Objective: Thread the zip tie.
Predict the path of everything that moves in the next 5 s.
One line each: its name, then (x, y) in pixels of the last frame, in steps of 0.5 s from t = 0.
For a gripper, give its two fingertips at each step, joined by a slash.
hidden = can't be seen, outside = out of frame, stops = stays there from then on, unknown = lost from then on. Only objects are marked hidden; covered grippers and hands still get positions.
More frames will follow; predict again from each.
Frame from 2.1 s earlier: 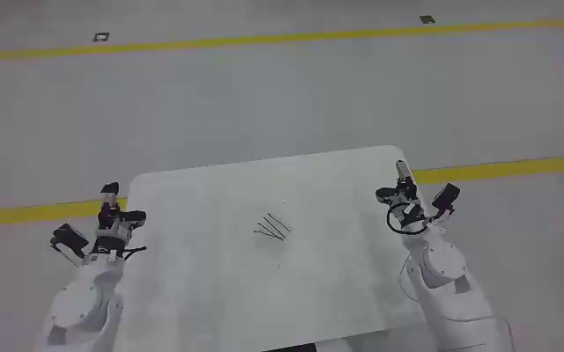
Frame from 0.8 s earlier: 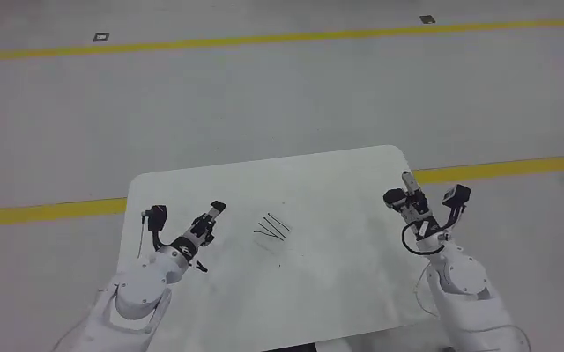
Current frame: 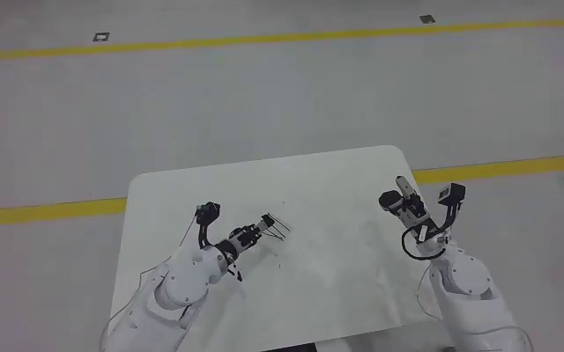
black zip tie: (279, 222) (279, 222) (279, 222) (279, 222) (279, 222) (279, 222) (279, 222) (280, 223) (280, 224) (282, 229) (284, 232)
left gripper: (271, 217)/(255, 242) (285, 218)/(269, 239) (296, 219)/(281, 237) (291, 224)/(276, 239) (279, 230)/(265, 244) (278, 234)/(265, 246) (273, 237)/(264, 248) (270, 238)/(263, 248) (267, 239)/(262, 248) stops

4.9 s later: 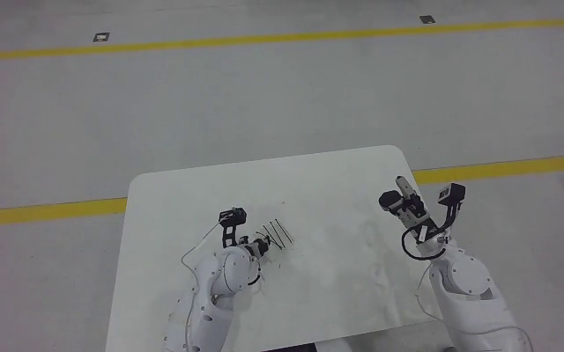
clear plastic box: (274, 239) (271, 242) (266, 245) stops
black zip tie: (272, 238) (271, 240) (260, 242) (255, 244) stops
black zip tie: (284, 231) (284, 237) (268, 242) (262, 244) stops
black zip tie: (278, 234) (277, 238) (264, 242) stops
black zip tie: (270, 239) (267, 243) (266, 247) stops

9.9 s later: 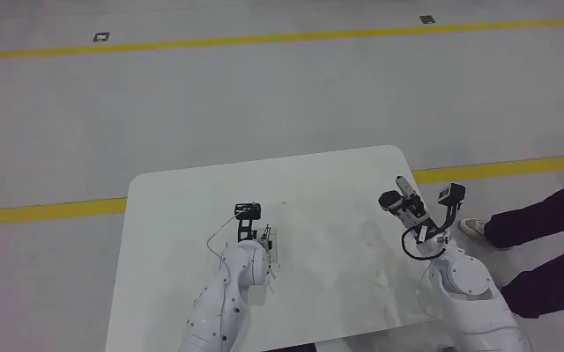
black zip tie: (257, 244) (257, 244) (259, 243) (260, 241) (260, 241) (261, 240) (260, 240) (261, 238) (268, 236) (264, 230) (252, 227)
left gripper: (271, 244)/(264, 248) (272, 245)/(265, 249) (274, 246)/(266, 249) (274, 245)/(265, 247) (273, 244)/(264, 246) (272, 243)/(264, 244) (271, 243)/(263, 241) (271, 243)/(264, 239) (272, 239)/(267, 233) (266, 231)/(264, 228) (255, 229)/(252, 226)

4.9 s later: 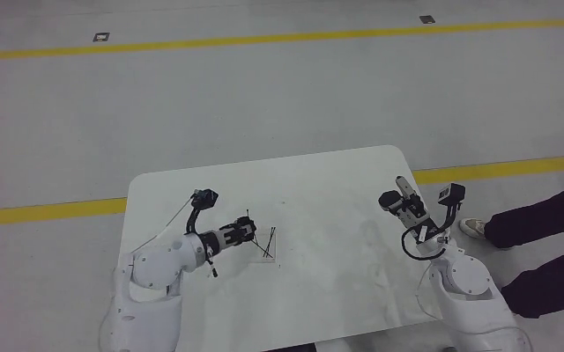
black zip tie: (252, 227) (251, 226) (246, 226) (240, 225) (233, 224) (225, 223) (217, 222) (220, 226) (224, 232) (230, 241) (237, 248)
left gripper: (255, 229)/(252, 226) (254, 228)/(251, 225) (249, 228)/(246, 225) (244, 228)/(242, 225) (237, 228)/(235, 224) (228, 227)/(226, 222) (220, 226)/(218, 221) (223, 229)/(221, 224) (227, 233)/(224, 229) (232, 241)/(230, 237) (238, 248)/(237, 243)
right gripper: (399, 177)/(382, 199) (399, 177)/(382, 199) (399, 177)/(382, 199) (399, 177)/(382, 199) (396, 177)/(380, 199) (391, 178)/(377, 198) (386, 179)/(374, 198) (360, 194)/(361, 204) (335, 208)/(347, 209) (311, 215)/(326, 209) (293, 219)/(308, 211)

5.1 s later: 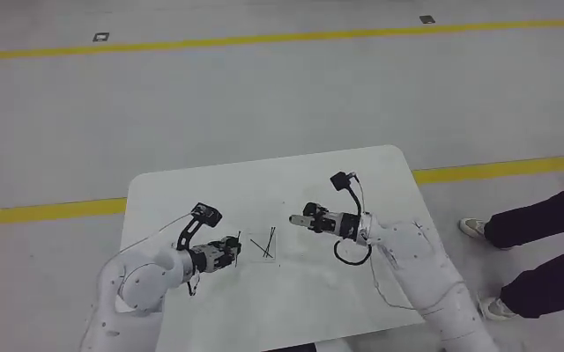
black zip tie: (238, 249) (256, 251) (259, 249) (257, 247) (256, 249) (256, 250) (256, 249) (257, 248) (257, 247) (257, 244) (259, 229)
left gripper: (240, 249)/(238, 245) (258, 251)/(257, 246) (261, 247)/(260, 242) (260, 246)/(258, 241) (259, 247)/(257, 241) (259, 248)/(257, 243) (258, 247)/(257, 242) (259, 247)/(258, 241) (260, 246)/(258, 241) (252, 234)/(269, 250) (245, 228)/(269, 245)
right gripper: (290, 219)/(305, 211) (268, 223)/(280, 219) (260, 226)/(273, 223) (256, 225)/(265, 224) (257, 228)/(262, 226) (256, 230)/(260, 227) (257, 231)/(260, 228) (258, 231)/(260, 228) (258, 231)/(260, 229) (260, 227)/(261, 225) (264, 215)/(265, 215)

